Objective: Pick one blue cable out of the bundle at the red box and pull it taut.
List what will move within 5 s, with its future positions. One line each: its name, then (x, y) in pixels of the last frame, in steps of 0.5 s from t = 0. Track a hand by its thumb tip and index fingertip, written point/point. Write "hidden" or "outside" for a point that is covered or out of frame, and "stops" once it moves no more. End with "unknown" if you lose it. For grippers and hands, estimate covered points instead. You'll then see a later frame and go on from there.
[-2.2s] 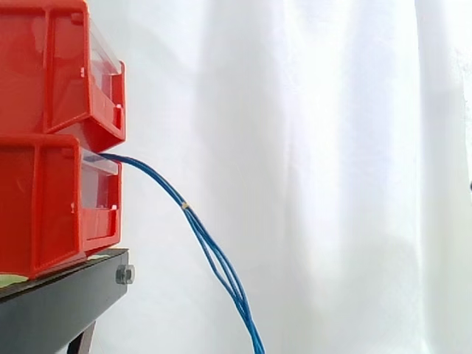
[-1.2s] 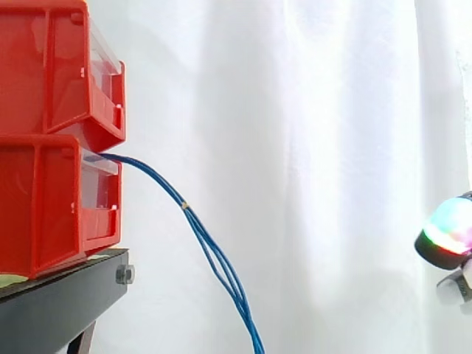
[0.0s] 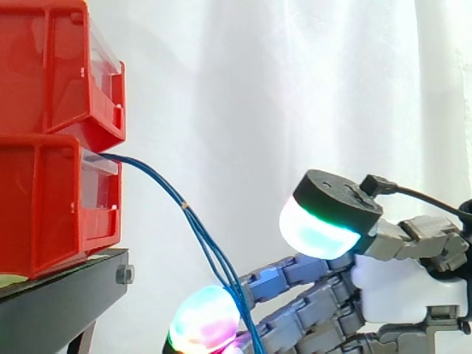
blue cable with bent end: (206, 234) (206, 234) (206, 234) (206, 234) (206, 234) (206, 234) (223, 224) (231, 221) (218, 228) (208, 232) (204, 233)
blue cable: (203, 235) (203, 235) (203, 235) (203, 235) (203, 235) (203, 235) (221, 226) (228, 222) (215, 230) (205, 233) (201, 235)
blue cable: (199, 237) (199, 237) (199, 237) (199, 237) (199, 237) (199, 237) (218, 229) (222, 225) (212, 233) (203, 236) (199, 237)
robot hand: (304, 236)/(212, 308) (247, 237)/(160, 305) (236, 222)/(181, 260) (233, 212)/(180, 250) (229, 202)/(179, 240) (226, 192)/(178, 230) (219, 201)/(191, 218) (219, 190)/(190, 210) (223, 196)/(187, 227) (222, 199)/(183, 225) (223, 205)/(179, 228)

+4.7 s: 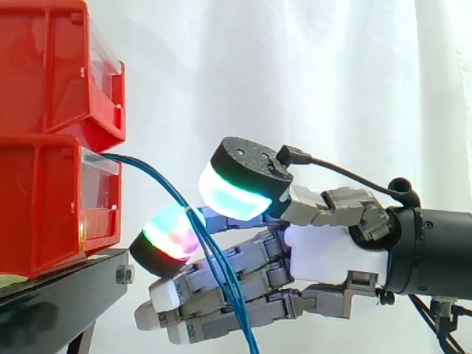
blue cable with bent end: (204, 233) (204, 234) (206, 234) (207, 233) (206, 232) (204, 232) (204, 233) (208, 230) (222, 223) (241, 212) (255, 200)
blue cable: (201, 235) (201, 235) (203, 235) (204, 234) (203, 234) (201, 234) (201, 235) (205, 233) (219, 226) (237, 216) (250, 207)
blue cable: (199, 237) (199, 237) (201, 237) (202, 237) (200, 236) (198, 237) (198, 237) (202, 235) (216, 228) (233, 215) (243, 205)
robot hand: (221, 200)/(181, 224) (224, 209)/(177, 231) (215, 218)/(170, 240) (205, 207)/(167, 222) (205, 193)/(163, 211) (206, 195)/(162, 214) (202, 208)/(165, 220) (204, 222)/(169, 220) (216, 213)/(181, 215) (225, 182)/(197, 202) (227, 168)/(201, 185)

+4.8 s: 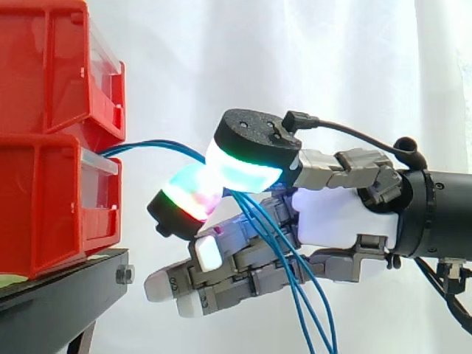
blue cable with bent end: (252, 201) (260, 199) (258, 201) (265, 196) (276, 188) (267, 190) (270, 189) (271, 186) (277, 180) (288, 172) (287, 174)
blue cable: (247, 206) (255, 207) (252, 207) (259, 203) (270, 197) (262, 198) (264, 198) (265, 196) (275, 191) (289, 185) (287, 186)
blue cable: (241, 206) (247, 205) (245, 205) (251, 202) (260, 197) (253, 196) (255, 196) (257, 194) (265, 188) (277, 183) (275, 183)
robot hand: (226, 173)/(201, 184) (228, 159)/(201, 185) (225, 166)/(203, 186) (222, 157)/(202, 180) (219, 143)/(201, 173) (220, 148)/(200, 172) (224, 138)/(200, 172) (224, 141)/(203, 171) (229, 137)/(212, 168) (238, 124)/(222, 166) (240, 131)/(223, 167)

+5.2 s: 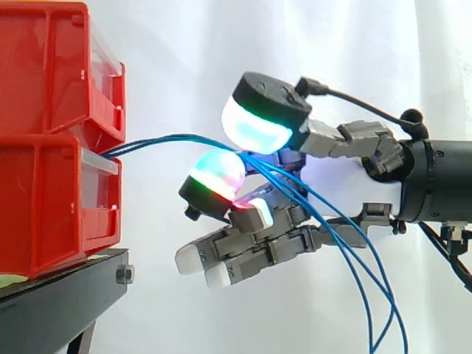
blue cable with bent end: (286, 175) (279, 173) (280, 169) (280, 167) (280, 167) (281, 167) (280, 168) (278, 168) (276, 168) (277, 168) (278, 172)
blue cable: (286, 186) (283, 187) (286, 185) (285, 184) (285, 184) (286, 184) (286, 184) (285, 184) (282, 183) (273, 191) (243, 212)
blue cable: (274, 184) (271, 184) (274, 182) (274, 181) (274, 181) (274, 181) (275, 182) (274, 182) (272, 180) (270, 175) (269, 174)
robot hand: (241, 134)/(224, 168) (235, 142)/(224, 170) (248, 163)/(224, 168) (235, 123)/(225, 167) (239, 126)/(226, 167) (242, 129)/(227, 167) (237, 136)/(228, 168) (233, 138)/(228, 168) (234, 138)/(227, 166) (242, 148)/(225, 161) (251, 163)/(224, 163)

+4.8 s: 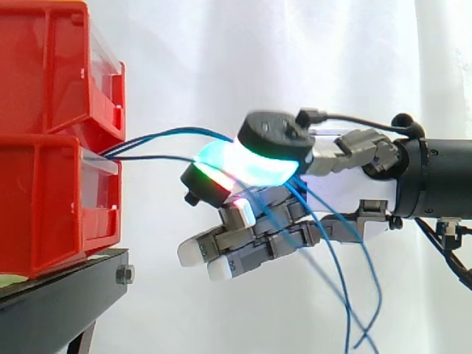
blue cable with bent end: (279, 170) (277, 176) (275, 176) (274, 177) (274, 175) (272, 178) (272, 180) (265, 191) (270, 230) (273, 250) (271, 215)
blue cable: (262, 207) (215, 218) (215, 219) (214, 219) (215, 220) (215, 220) (215, 220) (215, 220) (218, 222) (216, 224) (213, 224)
blue cable: (271, 171) (265, 179) (260, 184) (254, 188) (244, 193) (246, 196) (244, 198) (241, 204) (230, 214) (223, 219) (227, 217)
robot hand: (252, 170)/(224, 160) (250, 152)/(223, 168) (249, 157)/(223, 170) (247, 162)/(223, 171) (252, 175)/(222, 172) (247, 150)/(222, 173) (239, 147)/(226, 177) (240, 165)/(229, 190) (277, 224)/(270, 244) (299, 253)/(293, 270) (282, 210)/(273, 230)

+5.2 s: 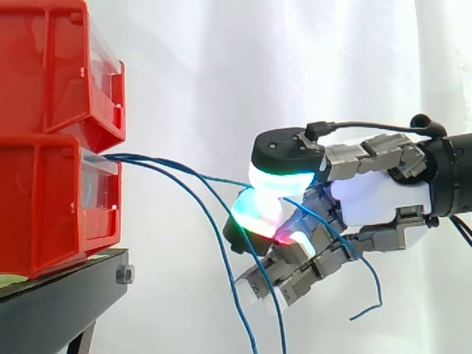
blue cable with bent end: (271, 193) (274, 182) (277, 175) (283, 185) (290, 195) (294, 203) stops
blue cable: (230, 215) (233, 210) (236, 207) (235, 208) (234, 210) stops
robot hand: (272, 184)/(260, 206) (271, 171)/(260, 194) (272, 163)/(260, 187) (282, 172)/(269, 197) (291, 182)/(277, 208) (298, 191)/(283, 218) (300, 195)/(285, 222) stops

